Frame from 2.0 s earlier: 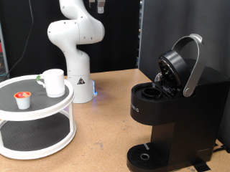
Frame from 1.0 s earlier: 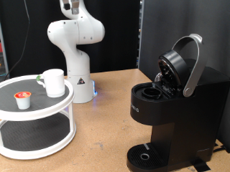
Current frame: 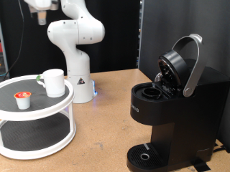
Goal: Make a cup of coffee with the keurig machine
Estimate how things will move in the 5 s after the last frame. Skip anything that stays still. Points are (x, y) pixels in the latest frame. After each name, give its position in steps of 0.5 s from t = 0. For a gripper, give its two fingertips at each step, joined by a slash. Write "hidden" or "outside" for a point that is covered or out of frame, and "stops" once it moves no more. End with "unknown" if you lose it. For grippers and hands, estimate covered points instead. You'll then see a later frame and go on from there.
white robot gripper: (42, 24)/(34, 17) (32, 27)/(27, 20) (24, 31)/(22, 23) (22, 35)/(20, 27) (24, 46)/(21, 37) (24, 63)/(22, 53) (24, 82)/(22, 70) (26, 96)/(23, 83) (27, 102)/(24, 89) (26, 102)/(24, 95) (26, 98)/(24, 92)

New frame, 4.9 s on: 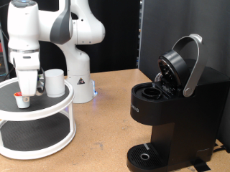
white coffee pod with red top: (23, 100) (21, 84) (23, 78) (43, 77) (63, 75) (79, 73) (93, 74) (113, 76) (128, 78) (132, 73) (134, 70)
white robot gripper: (26, 102)/(24, 96) (24, 85)/(22, 80) (26, 79)/(24, 74) (46, 77)/(44, 72) (65, 75)/(64, 70) (81, 73)/(79, 69) (94, 73)/(92, 69) (115, 76)/(112, 71) (130, 77)/(126, 73) (135, 73)/(131, 69) (137, 69)/(133, 65)

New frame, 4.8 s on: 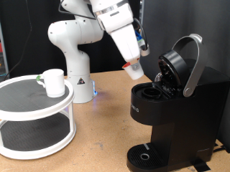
white coffee pod with red top: (133, 70) (136, 70) (140, 72) (145, 76) (148, 79) (149, 83) (150, 88) (150, 89) stops
white robot gripper: (136, 69)/(132, 65) (139, 69)/(135, 65) (143, 71)/(138, 68) (149, 76)/(143, 72) (152, 80)/(146, 76) (153, 85)/(147, 80) (154, 90)/(148, 85) (155, 95)/(147, 87) (155, 101)/(144, 87) (157, 91)/(146, 79) (155, 84)/(147, 75)

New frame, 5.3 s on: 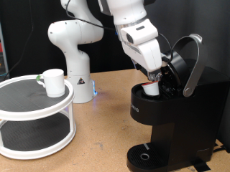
white robot gripper: (152, 80)/(149, 77) (147, 78)/(145, 76) (146, 83)/(144, 81) (146, 86)/(144, 84) (149, 86)/(147, 84) (155, 82)/(153, 80) (153, 83)/(143, 73) (147, 75)/(137, 64) (143, 62)/(135, 53) (152, 52)/(142, 44) (161, 42)/(149, 35)

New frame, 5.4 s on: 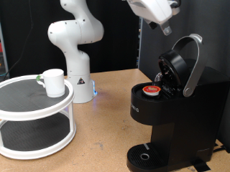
black Keurig lid with silver handle: (181, 67) (181, 67) (181, 67) (181, 67) (181, 67) (181, 67) (177, 67) (171, 69) (167, 72) (165, 75) (162, 79)
white robot gripper: (168, 34)/(154, 28) (183, 36)/(168, 29) (192, 34)/(180, 30) (198, 31)/(191, 30) (202, 33)/(198, 32) (202, 36)/(197, 35) (192, 37)/(187, 36) (178, 38)/(173, 37) (164, 43)/(159, 42) (153, 50)/(149, 48) (142, 60)/(138, 58)

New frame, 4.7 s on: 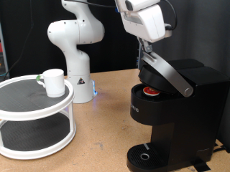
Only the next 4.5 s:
black Keurig lid with silver handle: (164, 76) (161, 81) (161, 83) (161, 85) stops
white robot gripper: (149, 52)/(145, 51) (137, 65)/(134, 63) (133, 74)/(130, 72) (130, 85)/(128, 82) (130, 87)/(127, 84) (129, 86)/(127, 84) (130, 82)/(128, 79) (134, 68)/(131, 67) (135, 63)/(132, 61) (124, 58)/(121, 56)

